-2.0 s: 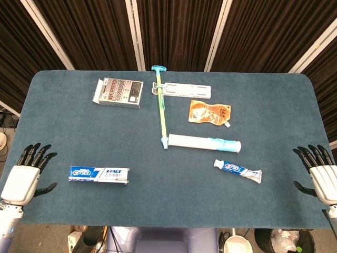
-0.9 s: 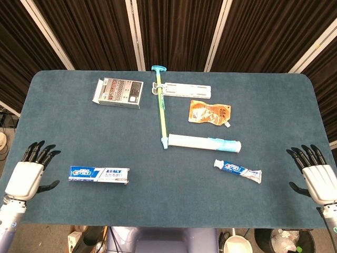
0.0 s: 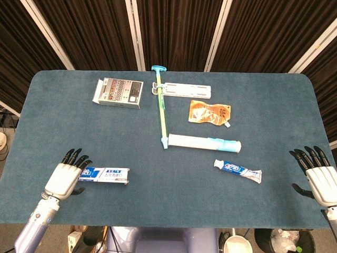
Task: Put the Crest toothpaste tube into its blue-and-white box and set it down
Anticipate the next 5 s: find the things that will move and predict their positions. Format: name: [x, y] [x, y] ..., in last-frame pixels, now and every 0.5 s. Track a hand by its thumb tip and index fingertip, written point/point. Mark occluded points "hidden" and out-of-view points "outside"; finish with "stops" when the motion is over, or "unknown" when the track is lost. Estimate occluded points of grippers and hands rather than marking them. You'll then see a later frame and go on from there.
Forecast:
blue-and-white toothpaste box: [99, 174] [99, 174] [99, 174] [99, 174] [99, 175] [98, 174] [97, 172] [96, 170] [92, 163] [92, 151] [92, 145]
left robot hand: [84, 189]/[92, 162] [77, 190]/[84, 163] [83, 188]/[90, 163] [88, 186]/[94, 162] [89, 187]/[95, 164] [89, 186]/[96, 165] [88, 181]/[94, 164] [87, 178]/[92, 162] [84, 172]/[87, 156] [84, 162]/[85, 145] [84, 156]/[85, 139]
right robot hand: [292, 184]/[290, 151] [291, 185]/[288, 153] [294, 186]/[291, 154] [295, 186]/[292, 154] [295, 187]/[292, 155] [295, 188]/[292, 156] [295, 189]/[292, 157] [295, 188]/[291, 156] [281, 186]/[275, 157] [249, 186]/[240, 159] [237, 183]/[226, 158]

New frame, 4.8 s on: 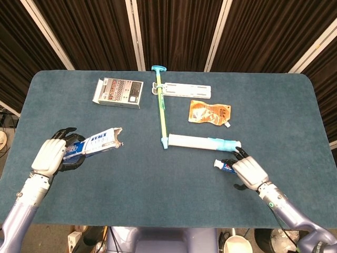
blue-and-white toothpaste box: [92, 145] [91, 146] [92, 144] [94, 143] [97, 144] [99, 145] [98, 144] [97, 143] [99, 147] [102, 151] [105, 157]
Crest toothpaste tube: [238, 170] [238, 170] [238, 170] [238, 170] [238, 170] [238, 170] [238, 169] [239, 169] [239, 165] [240, 157] [230, 147]
left robot hand: [84, 157]/[85, 139] [83, 156]/[84, 140] [84, 155]/[84, 138] [87, 154]/[87, 136] [89, 155]/[90, 138] [91, 156]/[92, 139] [91, 155]/[91, 138] [89, 155]/[90, 138] [92, 158]/[92, 141] [95, 161]/[96, 145] [98, 167]/[100, 151]
right robot hand: [234, 186]/[222, 161] [243, 178]/[233, 154] [247, 177]/[238, 153] [248, 178]/[240, 154] [249, 179]/[242, 156] [249, 180]/[244, 158] [248, 180]/[245, 164] [249, 179]/[248, 166] [251, 175]/[250, 164] [252, 167]/[254, 157] [243, 156]/[248, 147]

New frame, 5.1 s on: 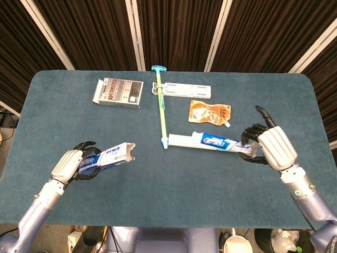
blue-and-white toothpaste box: [106, 159] [108, 163] [111, 163] [122, 166] [130, 169] [131, 171] [133, 172] [134, 173] [137, 175] [142, 177] [149, 180]
Crest toothpaste tube: [224, 144] [231, 137] [225, 140] [206, 159] [188, 171] [187, 170] [184, 170] [180, 172] [172, 175] [164, 177] [161, 179]
left robot hand: [100, 169]/[101, 152] [101, 173]/[103, 157] [103, 172]/[105, 157] [113, 174]/[116, 159] [122, 177]/[125, 161] [123, 178]/[126, 163] [125, 180]/[128, 165] [128, 181]/[131, 166] [131, 183]/[135, 167] [137, 185]/[140, 169] [143, 187]/[146, 171]
right robot hand: [239, 153]/[243, 144] [243, 145]/[245, 137] [237, 149]/[237, 140] [218, 165]/[211, 156] [197, 175]/[189, 168] [195, 175]/[188, 167] [193, 175]/[186, 167] [190, 176]/[183, 168] [184, 179]/[177, 170] [177, 181]/[169, 172] [173, 185]/[165, 176]

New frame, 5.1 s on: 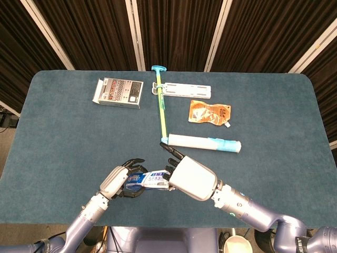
blue-and-white toothpaste box: [151, 180] [150, 179] [150, 178] [151, 178] [148, 176] [123, 165] [92, 168] [100, 171] [114, 174] [136, 181] [140, 180]
Crest toothpaste tube: [161, 180] [161, 178] [162, 178] [163, 178] [161, 174] [135, 160] [98, 161] hidden hidden hidden hidden
left robot hand: [144, 188]/[147, 171] [143, 187]/[145, 171] [141, 187]/[144, 170] [140, 187]/[143, 170] [138, 184]/[140, 168] [113, 176]/[115, 155] [85, 181]/[95, 149] [89, 181]/[96, 158] [103, 181]/[106, 164] [127, 186]/[131, 172] [130, 184]/[134, 171]
right robot hand: [173, 186]/[165, 177] [173, 184]/[164, 175] [174, 181]/[163, 169] [178, 173]/[164, 157] [190, 150]/[176, 132] [226, 133]/[211, 108] [236, 126]/[226, 110] [237, 127]/[228, 111] [239, 127]/[230, 112] [245, 129]/[236, 115] [247, 128]/[239, 114]

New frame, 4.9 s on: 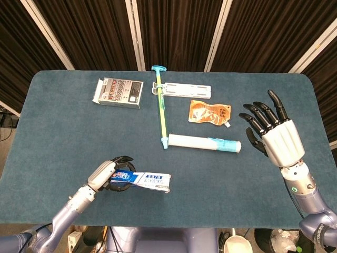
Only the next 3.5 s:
left robot hand: [131, 184]/[135, 171] [130, 184]/[133, 171] [129, 184]/[134, 171] [124, 191]/[134, 169] [96, 178]/[103, 154] [71, 172]/[75, 148] [47, 171]/[49, 146] [37, 169]/[38, 144]
right robot hand: [248, 128]/[240, 114] [243, 127]/[235, 114] [239, 124]/[231, 111] [239, 124]/[231, 111] [244, 138]/[236, 126] [259, 147]/[253, 133] [278, 150]/[274, 131] [290, 150]/[286, 130]

